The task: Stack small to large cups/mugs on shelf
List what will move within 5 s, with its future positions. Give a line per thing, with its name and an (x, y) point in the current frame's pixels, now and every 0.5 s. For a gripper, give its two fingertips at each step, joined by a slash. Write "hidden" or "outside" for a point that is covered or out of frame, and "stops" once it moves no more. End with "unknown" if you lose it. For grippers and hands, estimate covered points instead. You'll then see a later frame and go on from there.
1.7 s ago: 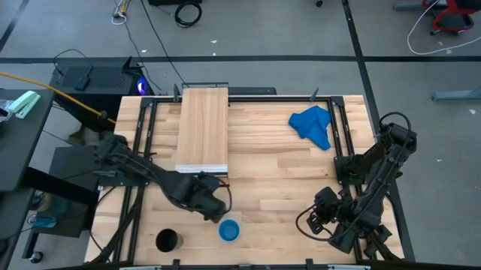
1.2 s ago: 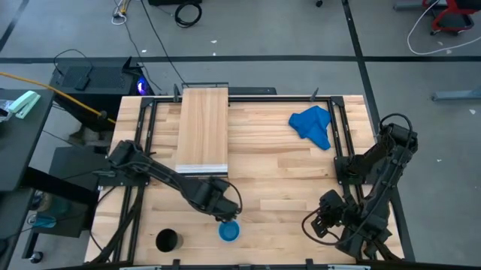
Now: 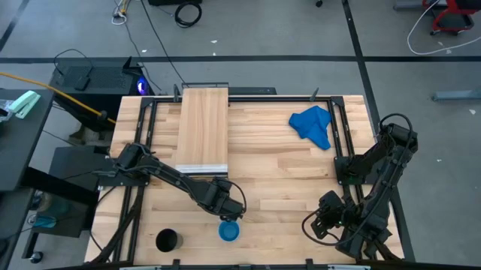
clear glass mug: (230, 218) (230, 218) (229, 218) (217, 212) (200, 185) (189, 156) (197, 148) (203, 148) stops
robot's left gripper: (214, 200)/(218, 203) (215, 202)/(215, 202) (215, 200)/(215, 200) (209, 199)/(209, 199) (192, 169)/(192, 169) (183, 142)/(183, 142) (195, 134)/(195, 134) (206, 136)/(206, 136) (207, 136)/(207, 136) (202, 143)/(202, 143) (203, 141)/(203, 142)
robot's right gripper: (317, 215)/(320, 212) (317, 215)/(320, 212) (317, 214)/(320, 212) (317, 214)/(320, 212) (316, 214)/(319, 211) (312, 210)/(315, 208) (308, 206)/(311, 205) (307, 206)/(310, 205) stops

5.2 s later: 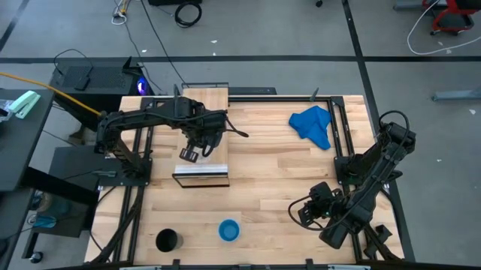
robot's left gripper: (203, 142)/(203, 142) (204, 140)/(203, 143) (203, 133)/(202, 137) (210, 127)/(210, 132) (205, 165)/(205, 169) (221, 200)/(221, 204) (232, 216)/(232, 221) (236, 220)/(236, 224) stops
robot's right gripper: (305, 204)/(308, 202) (305, 204)/(308, 202) (305, 204)/(308, 203) (305, 204)/(308, 203) (305, 205)/(308, 203) (305, 206)/(308, 204) (310, 213)/(313, 210) (311, 214)/(314, 212) (318, 216)/(319, 213) (327, 174)/(326, 171) (332, 151)/(332, 148)

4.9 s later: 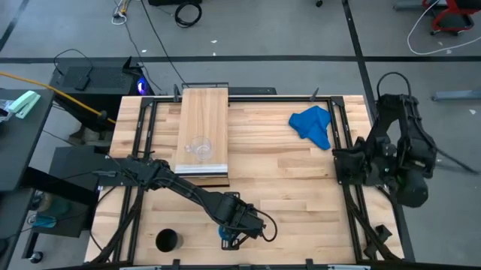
blue plastic cup: (229, 230) (229, 230) (229, 230) (229, 230) (229, 230) (229, 231) (229, 232) (229, 232) (231, 233) (227, 239) (219, 226)
robot's left gripper: (234, 222)/(234, 226) (235, 219)/(235, 222) (235, 219)/(235, 222) (234, 222)/(234, 225) (230, 219)/(230, 223) (233, 217)/(233, 223) (234, 220)/(234, 225) (235, 221)/(235, 226) (235, 221)/(235, 223) (228, 230)/(227, 230) (223, 216)/(223, 217)
robot's right gripper: (331, 154)/(331, 152) (343, 169)/(341, 166) (335, 181)/(334, 177) (315, 177)/(316, 174) (311, 173)/(312, 169) stops

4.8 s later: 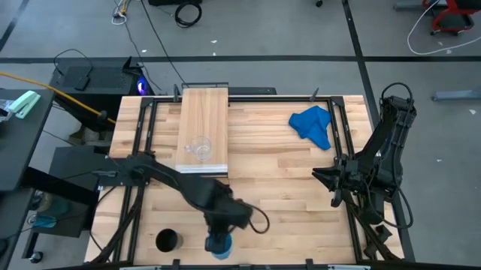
blue plastic cup: (221, 246) (217, 197) (213, 148) (210, 100) (210, 99) (210, 99) (210, 99) (201, 110) (195, 121) (195, 121) (199, 121)
robot's left gripper: (222, 230)/(222, 231) (230, 194)/(230, 194) (225, 134)/(225, 135) (202, 89)/(202, 90) (204, 85)/(204, 85) (203, 82)/(203, 82) (202, 90)/(203, 91) (185, 105)/(185, 105) (189, 111)/(189, 111) (191, 112)/(191, 112) (194, 110)/(195, 111)

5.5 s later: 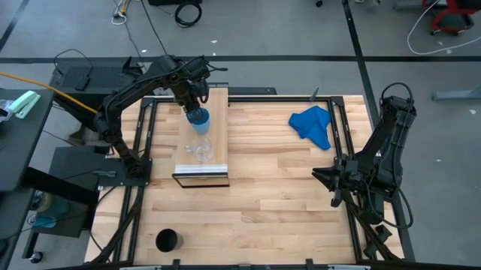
robot's left gripper: (195, 109)/(196, 111) (197, 107)/(198, 110) (201, 106)/(202, 109) (202, 107)/(203, 110) (201, 106)/(203, 110) (191, 89)/(194, 93) (181, 120)/(181, 124) (161, 176)/(160, 179) (143, 208)/(143, 210) (162, 217)/(163, 220) (165, 224)/(166, 230)

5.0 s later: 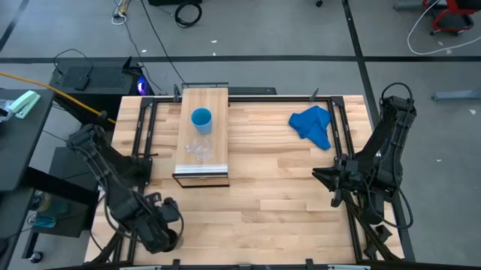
robot's left gripper: (165, 224)/(166, 230) (164, 227)/(164, 233) (165, 226)/(165, 232) (169, 228)/(169, 235) (170, 228)/(170, 234) (169, 238)/(169, 244) (168, 246)/(168, 252) (166, 246)/(167, 250) (170, 248)/(171, 251) (172, 244)/(172, 244) (177, 257)/(177, 258)

